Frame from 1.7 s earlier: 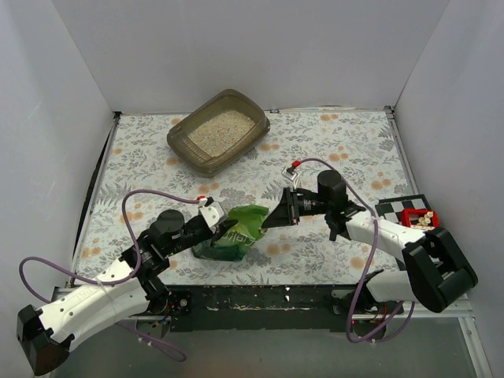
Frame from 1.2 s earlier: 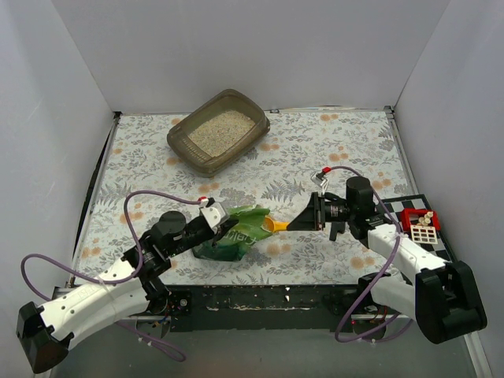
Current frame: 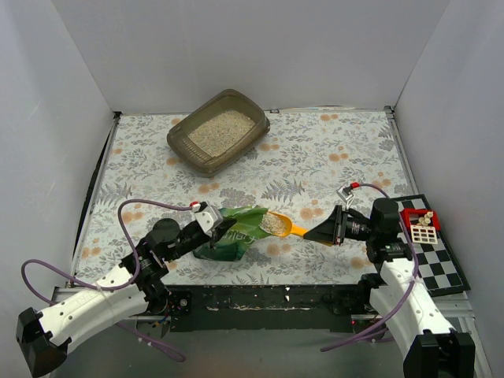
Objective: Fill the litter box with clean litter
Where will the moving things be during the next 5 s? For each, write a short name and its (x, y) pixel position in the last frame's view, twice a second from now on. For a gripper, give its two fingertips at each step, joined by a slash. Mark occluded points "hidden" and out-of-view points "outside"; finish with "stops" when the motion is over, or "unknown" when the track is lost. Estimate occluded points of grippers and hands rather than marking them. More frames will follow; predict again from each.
yellow plastic scoop: (290, 228) (290, 221) (290, 214) (287, 193) (279, 150) (245, 123) (233, 127) (233, 125) (236, 118) (260, 121) (283, 128)
robot's left gripper: (235, 218)/(236, 220) (232, 215)/(233, 216) (224, 209)/(225, 210) (217, 206)/(219, 207) stops
robot's right gripper: (304, 235)/(304, 235) (305, 234)/(305, 235) (306, 224)/(306, 226) (307, 207)/(307, 210) (296, 159)/(295, 162) (256, 125)/(257, 128) (234, 128)/(238, 128) (242, 130)/(247, 127) (252, 139)/(256, 136) (279, 150)/(284, 149) (281, 148)/(286, 146)

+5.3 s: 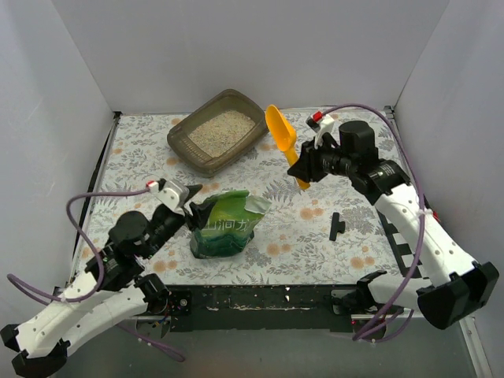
yellow plastic scoop: (286, 143) (282, 184) (280, 202) (278, 213) (267, 196) (255, 172) (225, 153) (202, 147) (200, 153) (202, 163) (203, 167)
robot's left gripper: (203, 186)/(217, 196) (233, 169)/(245, 187) (248, 175)/(259, 194) (253, 173)/(263, 192) (261, 193)/(263, 197) (236, 161)/(240, 164) (198, 142)/(204, 144) (181, 139)/(186, 140) (181, 144)/(186, 145) (186, 157)/(191, 158) (188, 158)/(193, 159)
robot's right gripper: (288, 170)/(293, 167) (294, 217)/(296, 212) (296, 235)/(296, 229) (293, 243)/(293, 237) (288, 239)/(288, 233) (268, 189)/(276, 177) (232, 156)/(242, 141) (263, 123)/(282, 116) (250, 120)/(252, 119) (231, 122)/(231, 122) (233, 133)/(233, 133)

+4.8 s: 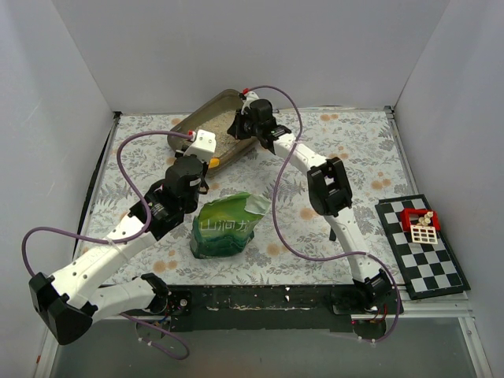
brown litter box: (217, 131) (218, 130) (221, 132) (234, 142) (263, 151) (278, 157) (277, 158) (276, 158) (276, 158) (276, 158) (274, 154)
yellow plastic scoop: (202, 165) (206, 169) (207, 170) (208, 172) (213, 173) (216, 174) (219, 171) (221, 167) (215, 168) (213, 168) (213, 171)
robot's left gripper: (187, 157)/(192, 159) (188, 161)/(193, 162) (188, 164)/(193, 165) (189, 164)/(194, 165) (194, 165)/(199, 166) (197, 166)/(201, 167) (200, 157)/(204, 158) (199, 158)/(203, 159) (192, 159)/(197, 160) (192, 160)/(196, 161) (189, 163)/(194, 164)
robot's right gripper: (230, 131)/(230, 131) (238, 136)/(238, 136) (242, 139)/(242, 139) (257, 146)/(257, 146) (296, 157)/(296, 157) (303, 156)/(303, 156) (286, 144)/(294, 138) (260, 143)/(268, 143) (249, 133)/(258, 136) (249, 136)/(257, 140) (243, 132)/(243, 132)

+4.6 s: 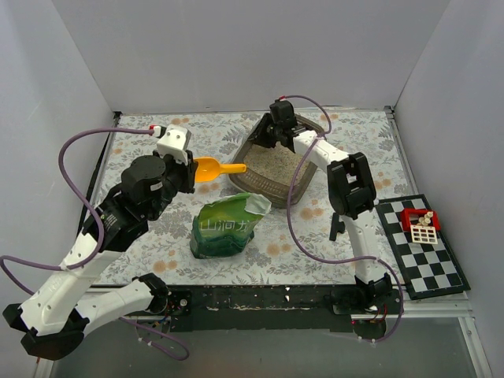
brown litter box: (276, 158) (273, 153) (270, 147) stops
yellow plastic scoop: (213, 169) (212, 172) (211, 174) (211, 170) (225, 159) (254, 162) (270, 162) (274, 158) (265, 150) (258, 145) (259, 147)
robot's left gripper: (191, 160)/(196, 162) (189, 163)/(194, 164) (192, 165)/(196, 167) (192, 163)/(197, 164) (197, 149)/(202, 150) (233, 151)/(237, 152) (250, 156)/(253, 157) (254, 145)/(256, 146) (242, 138)/(244, 139) (236, 135)/(238, 136) (238, 135)/(239, 136)
robot's right gripper: (250, 139)/(254, 141) (242, 133)/(242, 133) (234, 138)/(241, 141) (240, 139)/(251, 142) (262, 137)/(276, 134) (305, 170)/(320, 155) (303, 174)/(316, 159) (296, 162)/(303, 151) (284, 158)/(290, 150) (283, 162)/(288, 154) (280, 157)/(282, 153)

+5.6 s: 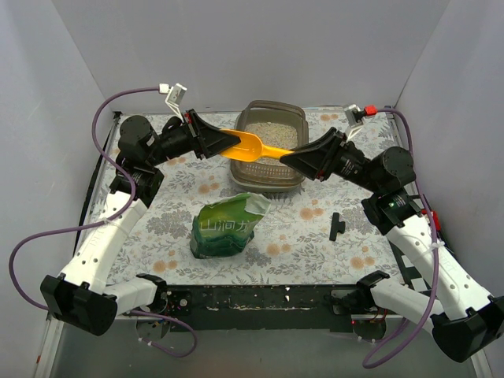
green litter bag: (227, 226) (227, 226) (227, 226) (227, 226) (226, 224) (225, 225) (225, 226) (224, 228) (220, 231) (217, 235) (216, 237)
yellow plastic scoop: (260, 149) (261, 151) (275, 148) (291, 179) (288, 194) (271, 201) (259, 204) hidden hidden hidden (253, 229)
robot's left gripper: (238, 136)/(239, 137) (239, 137)/(241, 139) (230, 163)/(236, 174) (223, 193)/(232, 209) (223, 202)/(224, 204) (226, 204)/(227, 205) (224, 205)/(225, 206) (225, 206)/(226, 207) (229, 211)/(229, 212) (225, 211)/(226, 213) (224, 213)/(225, 214)
robot's right gripper: (281, 156)/(282, 152) (280, 157)/(281, 154) (295, 152)/(298, 149) (308, 180)/(313, 178) (303, 194)/(308, 192) (288, 195)/(292, 194) (254, 205)/(259, 203) (246, 222)/(250, 221) (242, 233)/(244, 233) (236, 229)/(237, 230) (258, 229)/(259, 230)

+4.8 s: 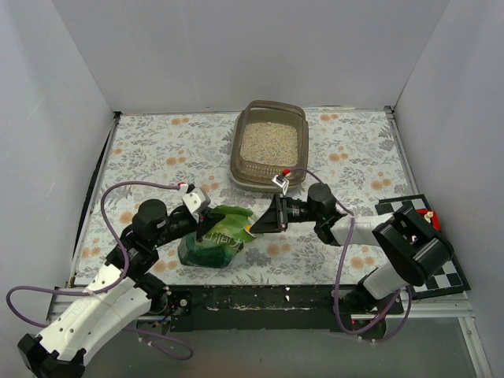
yellow plastic scoop: (249, 229) (260, 229) (271, 229) (279, 230) (282, 230) (283, 224) (284, 217) (285, 193) (287, 160) (290, 142) (291, 135)
robot's left gripper: (224, 213)/(225, 214) (225, 213)/(226, 214) (231, 211)/(232, 212) (230, 210)/(231, 211) (229, 210)/(230, 211) (227, 209)/(228, 210) (219, 205)/(220, 206) stops
robot's right gripper: (250, 229)/(250, 230) (272, 228)/(272, 228) (288, 231)/(288, 231) (295, 234)/(295, 235) (296, 233)/(297, 234) (298, 229)/(298, 231) (300, 224)/(301, 226) (302, 204)/(302, 207) (300, 163)/(300, 166) (297, 145)/(301, 147) (282, 133)/(288, 132)

